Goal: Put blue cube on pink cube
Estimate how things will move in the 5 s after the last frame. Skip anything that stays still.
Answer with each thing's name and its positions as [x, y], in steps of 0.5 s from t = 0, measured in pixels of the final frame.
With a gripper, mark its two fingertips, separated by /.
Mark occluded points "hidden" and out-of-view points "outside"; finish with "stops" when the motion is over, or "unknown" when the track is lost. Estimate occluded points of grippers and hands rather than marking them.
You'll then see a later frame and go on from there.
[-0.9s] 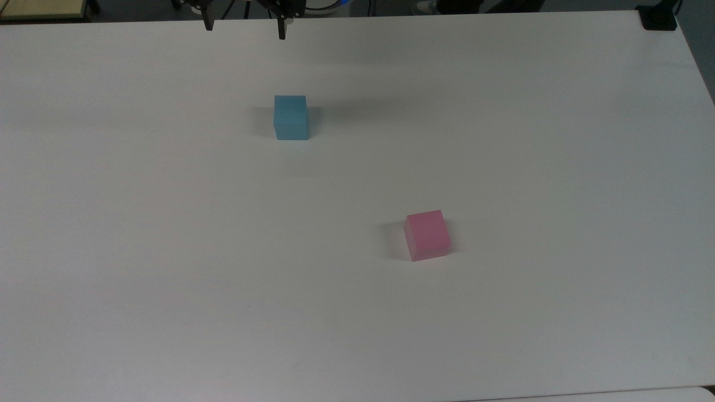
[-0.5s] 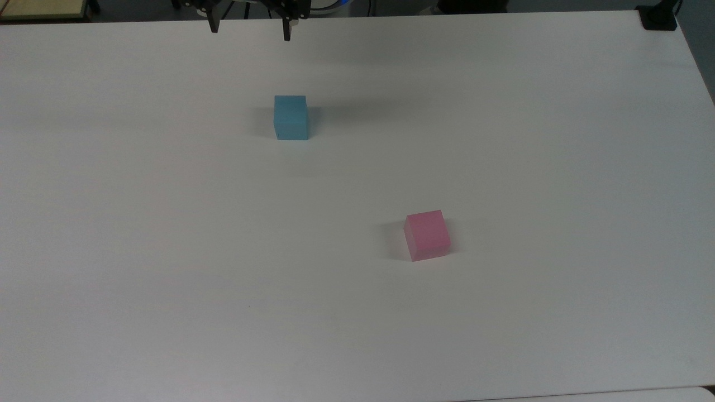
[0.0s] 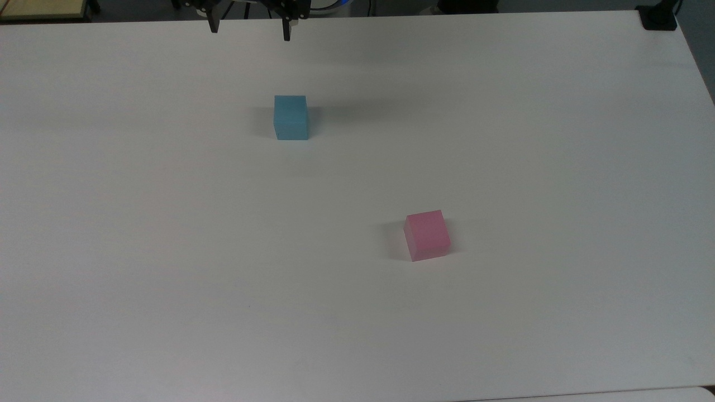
blue cube: [292, 117] [292, 117] [292, 117] [292, 117] [292, 117] [292, 117] [292, 117] [292, 117] [291, 117] [291, 118] [280, 104]
gripper: [217, 32]/[283, 38] [217, 32]/[283, 38] [217, 34]/[282, 41] [213, 34]/[279, 40] [202, 34]/[267, 40] [235, 43]/[299, 45] [265, 72]/[323, 71] [270, 88]/[321, 86] [272, 105]/[318, 102] [271, 118]/[310, 115] [274, 116]/[301, 113]

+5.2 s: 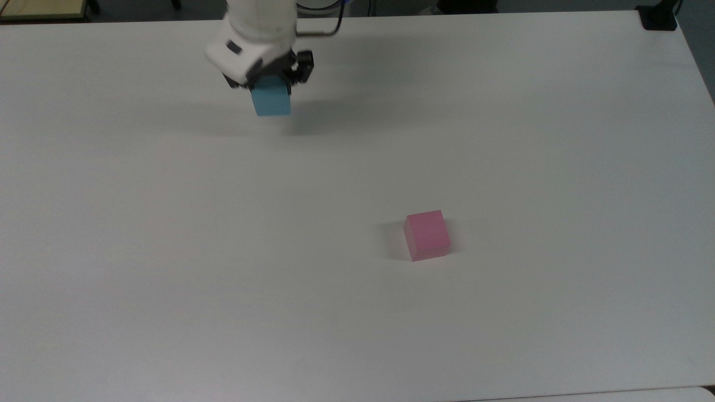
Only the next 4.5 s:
blue cube: [270, 90] [268, 75] [341, 120] [396, 168] [418, 197] [429, 210] [432, 217] stops
gripper: [256, 94]/[287, 91] [250, 76]/[285, 73] [332, 124]/[368, 122] [378, 166]/[414, 166] [402, 197]/[436, 198] [415, 206]/[448, 206] [410, 206]/[462, 206] [407, 181]/[464, 181] [306, 54]/[371, 62] [263, 32]/[326, 38]

